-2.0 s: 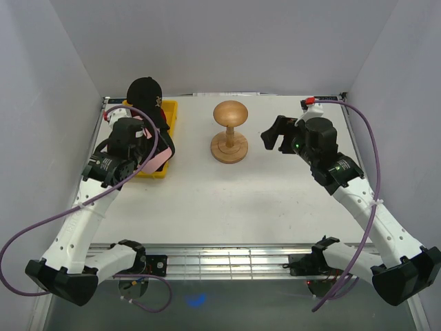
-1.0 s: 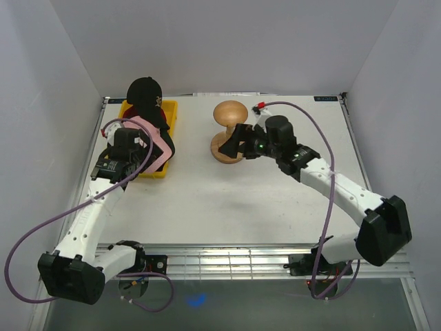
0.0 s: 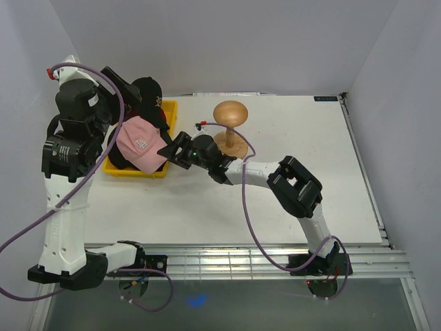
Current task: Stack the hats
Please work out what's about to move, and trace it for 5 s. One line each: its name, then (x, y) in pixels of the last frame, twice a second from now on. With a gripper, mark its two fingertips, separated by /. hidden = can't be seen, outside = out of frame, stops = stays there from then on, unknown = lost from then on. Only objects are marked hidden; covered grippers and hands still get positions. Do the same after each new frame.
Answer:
pink LA cap: (143, 144) (143, 144) (143, 144) (143, 144) (141, 143) (136, 139) (126, 133) (134, 110) (173, 83) (186, 88) (224, 87)
wooden hat stand: (229, 132) (229, 132) (229, 132) (229, 132) (229, 132) (229, 132) (229, 132) (234, 132) (247, 130) stops
robot's left gripper: (113, 105)/(135, 88) (117, 104)/(139, 87) (119, 103)/(141, 87) (120, 105)/(142, 89) (121, 108)/(143, 93) (119, 108)/(141, 94) (114, 107)/(137, 93) (99, 109)/(122, 93) (104, 112)/(127, 96) (110, 115)/(132, 100) (114, 117)/(135, 101)
robot's right gripper: (158, 151)/(169, 158) (158, 154)/(167, 161) (156, 154)/(164, 162) (154, 156)/(161, 162) (154, 155)/(155, 156) (147, 147)/(147, 147) (138, 139)/(138, 139) (147, 124)/(147, 124) (190, 98)/(190, 98) (202, 103)/(202, 103) (244, 101)/(244, 101)

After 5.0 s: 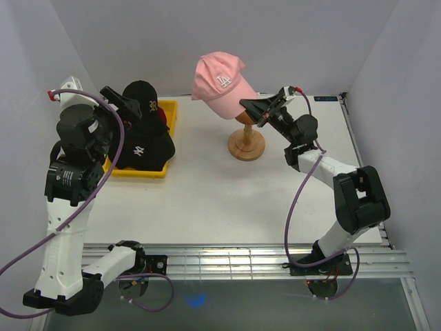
pink LA cap: (223, 85) (248, 116) (258, 131) (255, 134) (249, 134) stops
robot's left gripper: (113, 117)/(135, 101) (122, 117)/(143, 103) (124, 118)/(145, 104) (125, 119)/(147, 105) (126, 119)/(147, 105) (133, 119)/(154, 106) (152, 123)/(171, 113) (159, 126)/(178, 117) (160, 127)/(178, 118) (149, 116)/(171, 107) (117, 118)/(133, 103)
robot's right gripper: (241, 99)/(241, 100) (270, 130)/(270, 130) (276, 151)/(276, 152) (267, 158)/(267, 161) (256, 161)/(256, 166) (255, 167)/(257, 181) (271, 136)/(278, 147) (269, 107)/(279, 116) (270, 121)/(274, 124) (272, 121)/(283, 130) (277, 108)/(288, 118)

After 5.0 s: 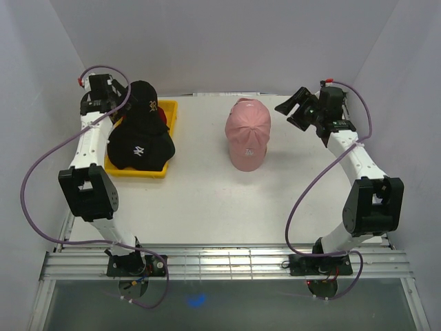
black cap with gold R: (143, 107) (143, 107) (143, 107) (143, 107) (143, 107) (143, 107) (143, 107) (144, 107) (145, 106) (147, 102) (147, 89)
robot's left gripper: (117, 118)/(133, 103) (119, 123)/(129, 106) (123, 122)/(133, 106) (125, 119)/(135, 105) (129, 123)/(138, 110) (132, 124)/(141, 112) (137, 124)/(145, 115) (140, 124)/(144, 119) (144, 121)/(145, 120) (146, 113)/(147, 112) (146, 101)/(147, 101)
robot's right gripper: (277, 108)/(288, 118) (275, 112)/(285, 121) (275, 114)/(284, 123) (275, 113)/(284, 121) (275, 114)/(283, 122) (274, 114)/(283, 122) (274, 117)/(282, 124) (274, 119)/(282, 126) (274, 120)/(281, 127) (275, 116)/(282, 123) (276, 110)/(283, 116)

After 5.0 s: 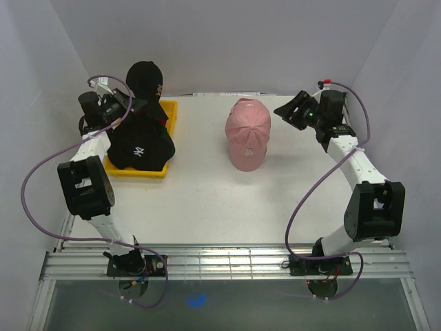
black cap with gold R: (147, 90) (153, 67) (196, 63) (228, 75) (233, 83) (242, 105) (245, 99) (247, 91) (249, 79) (249, 89) (247, 111)
robot's left gripper: (146, 102)/(146, 102) (151, 86)/(151, 85) (182, 85)/(181, 85) (211, 98)/(211, 98) (216, 106)/(216, 106) (220, 123)/(220, 123) (224, 126)/(224, 125) (227, 116)/(227, 115) (228, 97)/(228, 96) (227, 103)/(227, 102) (226, 128)/(226, 127)
robot's right gripper: (276, 111)/(283, 117) (272, 96)/(279, 101) (260, 93)/(261, 98) (250, 101)/(249, 107) (252, 102)/(250, 105) (256, 124)/(260, 127) (259, 125)/(264, 128) (262, 115)/(268, 118) (263, 95)/(270, 101) (262, 105)/(268, 111) (261, 131)/(267, 135)

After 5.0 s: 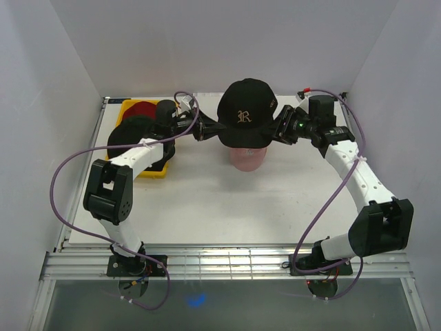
black cap with gold R: (247, 113) (248, 125) (249, 131) (249, 135) (247, 138) (246, 139) (246, 141) (246, 141) (246, 140) (243, 138) (243, 134)
robot's left gripper: (226, 129)/(226, 128) (229, 140)/(229, 139) (230, 148)/(231, 147) (230, 152)/(230, 151) (229, 156)/(229, 155) (227, 156)/(228, 156) (222, 167)/(227, 163) (219, 172)/(219, 172) (218, 136)/(218, 136) (224, 131)/(224, 131) (225, 143)/(225, 143)
robot's right gripper: (261, 132)/(267, 136) (263, 144)/(270, 147) (264, 153)/(271, 155) (264, 157)/(270, 160) (262, 161)/(268, 163) (261, 161)/(267, 163) (266, 165)/(276, 168) (270, 165)/(282, 169) (269, 125)/(282, 129) (262, 132)/(273, 137) (254, 114)/(266, 120)

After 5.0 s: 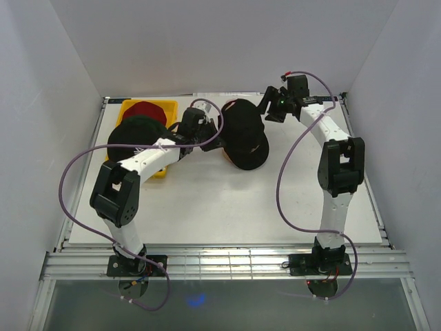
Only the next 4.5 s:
robot's left gripper: (226, 144)/(226, 144) (203, 120)/(212, 117) (204, 112)/(212, 110) (212, 103)/(218, 102) (217, 110)/(221, 110) (219, 111)/(219, 111) (217, 113)/(217, 113) (216, 116)/(216, 116) stops
robot's right gripper: (253, 113)/(265, 119) (245, 105)/(257, 110) (246, 109)/(258, 113) (246, 111)/(258, 114) (246, 111)/(258, 114) (251, 112)/(264, 116) (265, 136)/(278, 143) (257, 144)/(268, 152) stops

